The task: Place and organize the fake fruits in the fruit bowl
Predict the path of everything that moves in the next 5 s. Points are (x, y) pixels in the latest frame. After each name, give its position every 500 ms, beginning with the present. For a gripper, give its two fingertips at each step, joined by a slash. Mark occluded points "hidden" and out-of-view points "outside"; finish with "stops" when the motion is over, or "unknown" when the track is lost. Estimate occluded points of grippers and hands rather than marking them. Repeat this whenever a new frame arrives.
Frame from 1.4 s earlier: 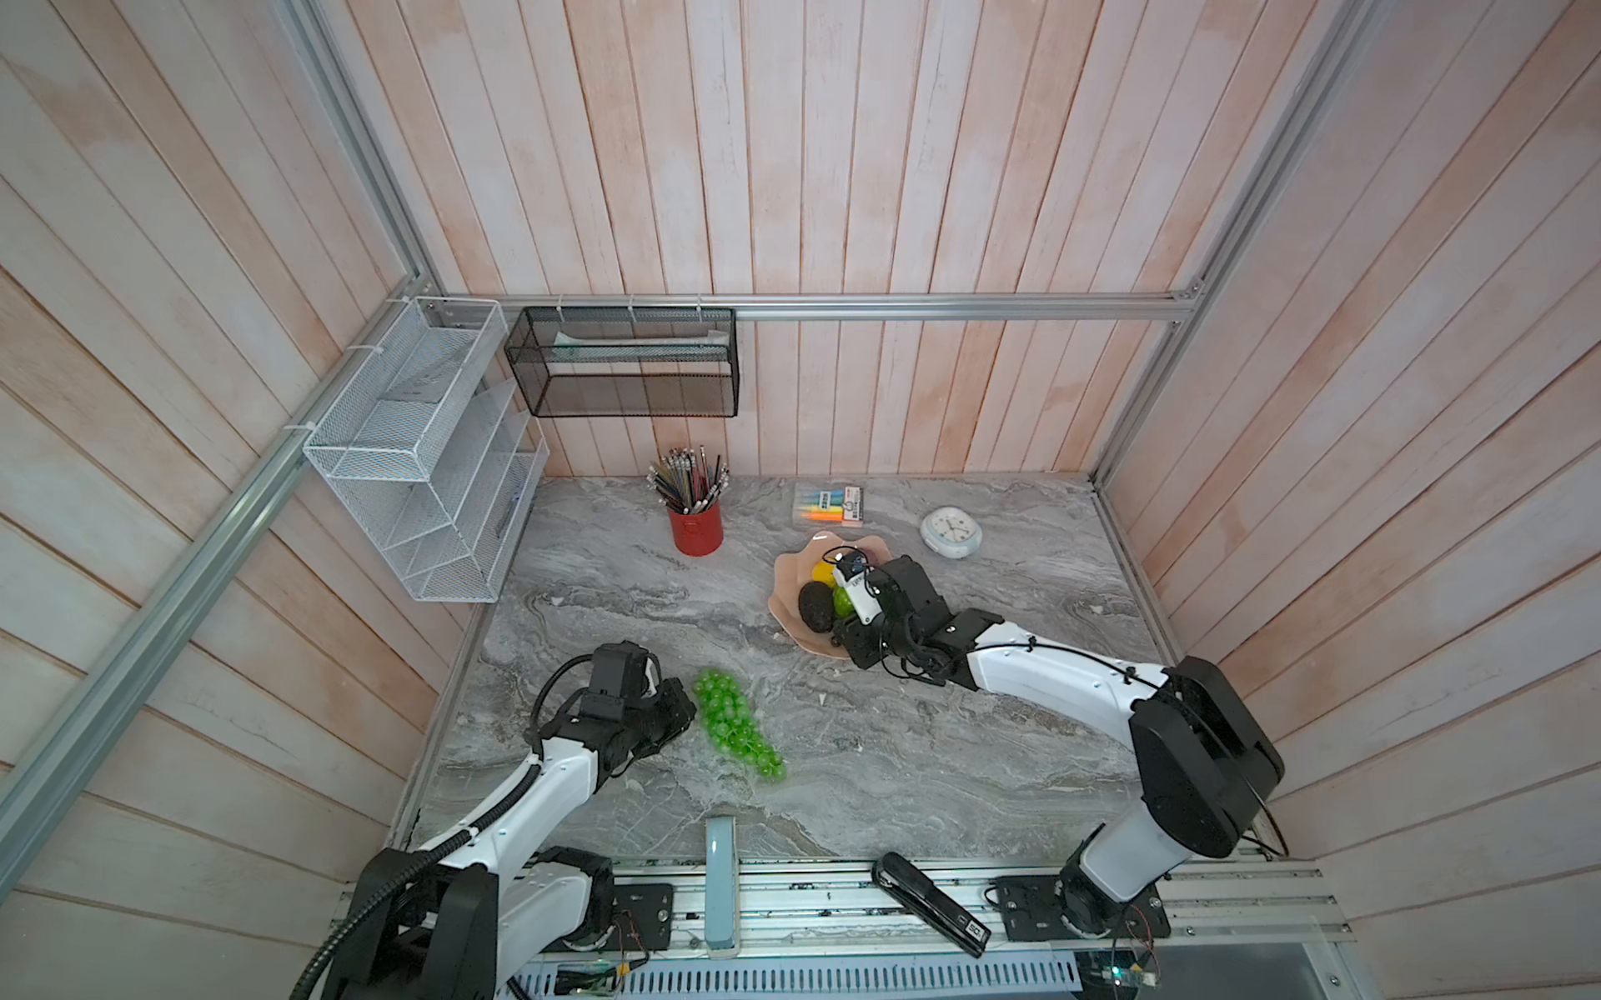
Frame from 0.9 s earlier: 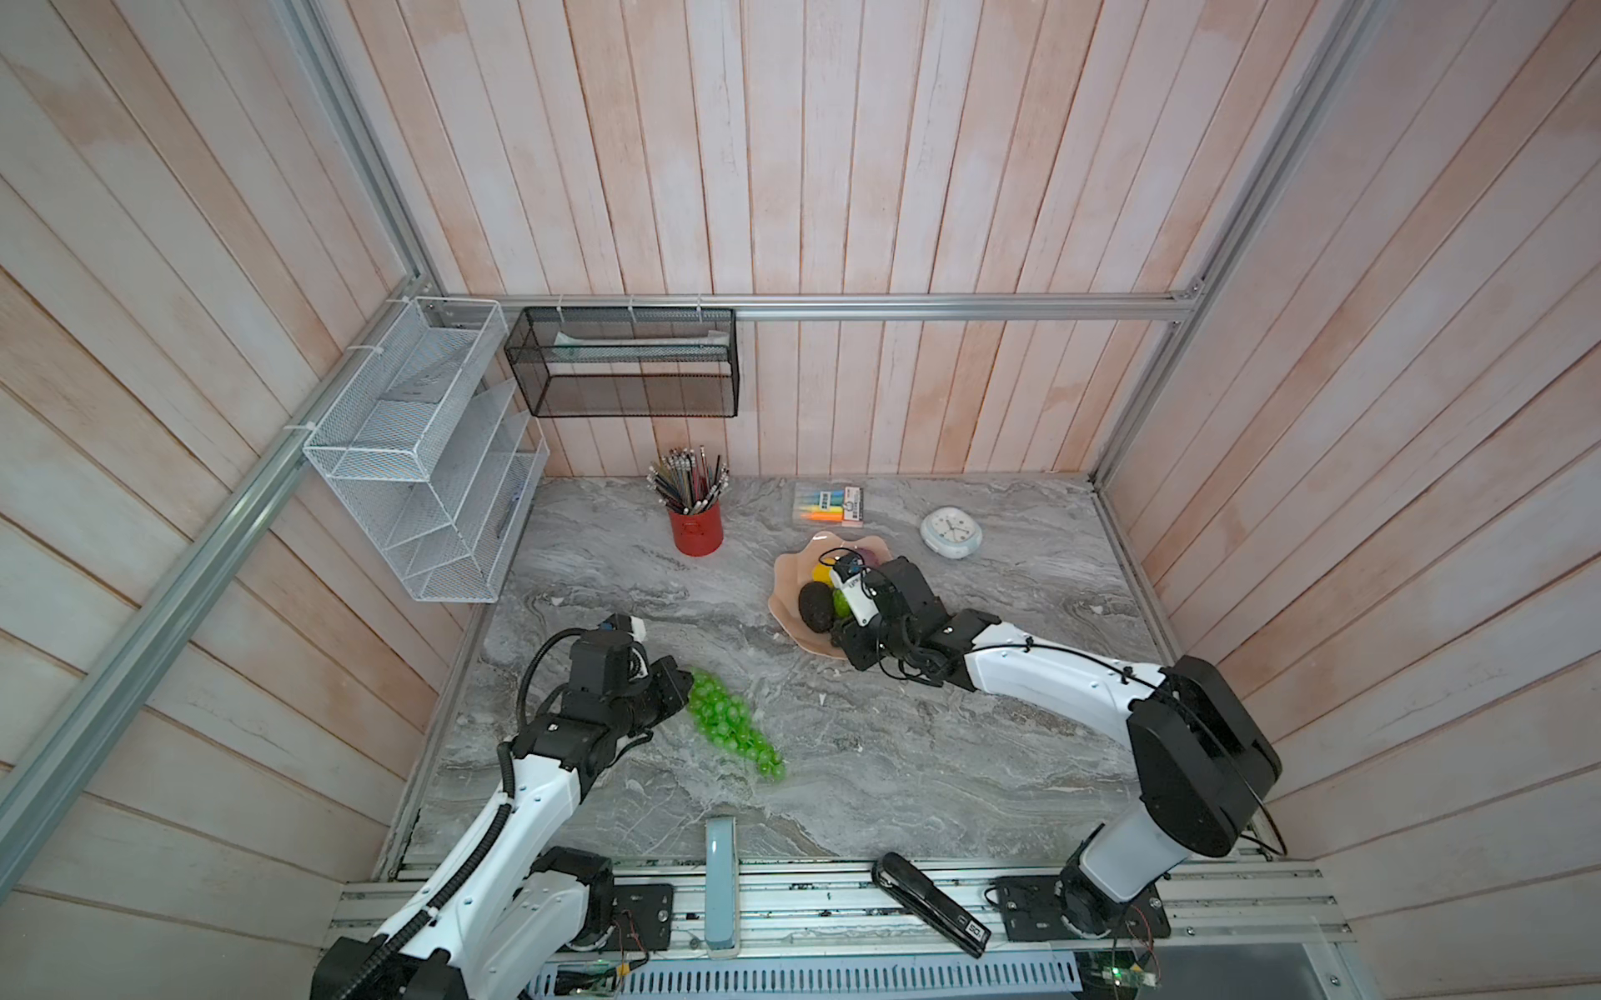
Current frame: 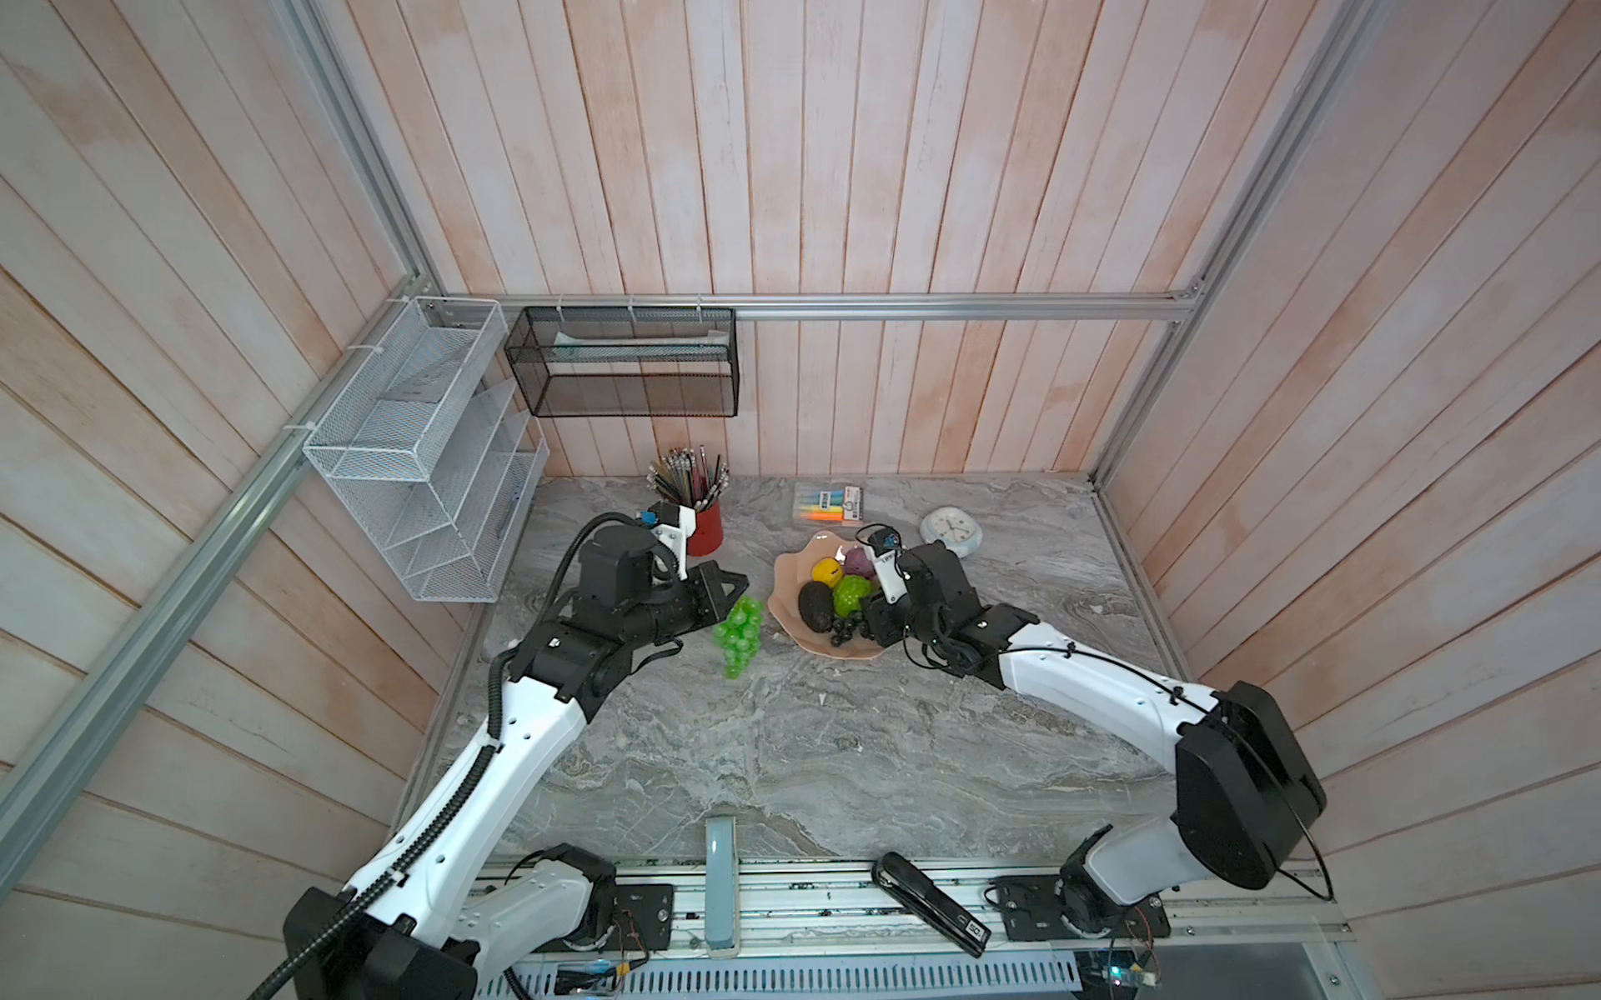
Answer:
green grape bunch: (738, 632) (819, 593) (855, 595) (855, 605) (821, 608) (807, 607) stops
robot's left gripper: (747, 582)/(747, 582) (823, 536)/(823, 536) (874, 555)/(875, 555) (871, 559)/(871, 559) (827, 565)/(827, 565) (809, 561)/(810, 561) (805, 553)/(805, 553) (811, 549)/(811, 549) (819, 554)/(819, 554) (808, 547)/(826, 543) (776, 556)/(784, 554)
robot's right gripper: (860, 602)/(882, 592) (906, 609)/(930, 602) (919, 619)/(943, 614) (921, 612)/(944, 607) (900, 617)/(921, 611) (859, 605)/(878, 598) (827, 624)/(843, 615) (819, 627)/(835, 618) (833, 630)/(850, 621) (840, 627)/(857, 618) (849, 630)/(867, 622)

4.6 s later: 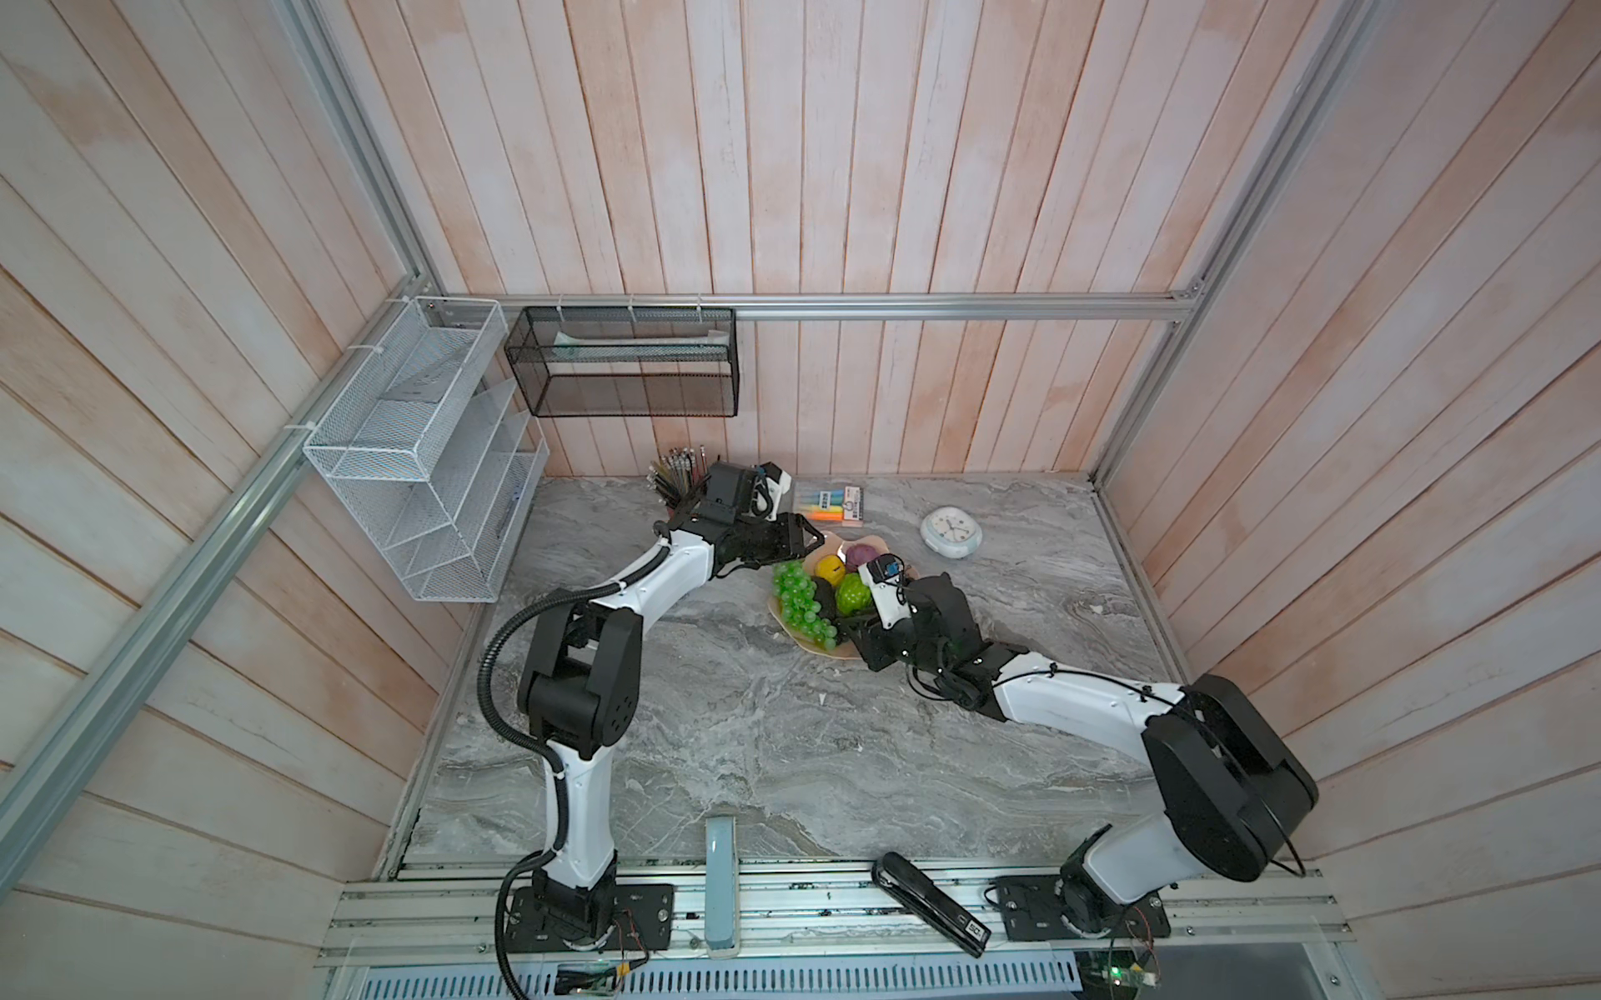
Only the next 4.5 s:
robot's left gripper: (803, 544)/(824, 540) (775, 565)/(779, 564) (781, 578)/(784, 578) (790, 574)/(795, 573) (775, 573)/(799, 567) (742, 576)/(780, 569) (647, 594)/(710, 590) (589, 620)/(652, 614) (573, 616)/(634, 606) (576, 615)/(636, 605)
robot's right gripper: (841, 624)/(859, 615) (848, 631)/(867, 623) (846, 641)/(865, 632) (840, 645)/(858, 635) (837, 646)/(855, 636) (848, 631)/(869, 620) (973, 552)/(1040, 544) (1033, 608)/(1097, 617) (1013, 612)/(1073, 614) (1012, 609)/(1071, 609)

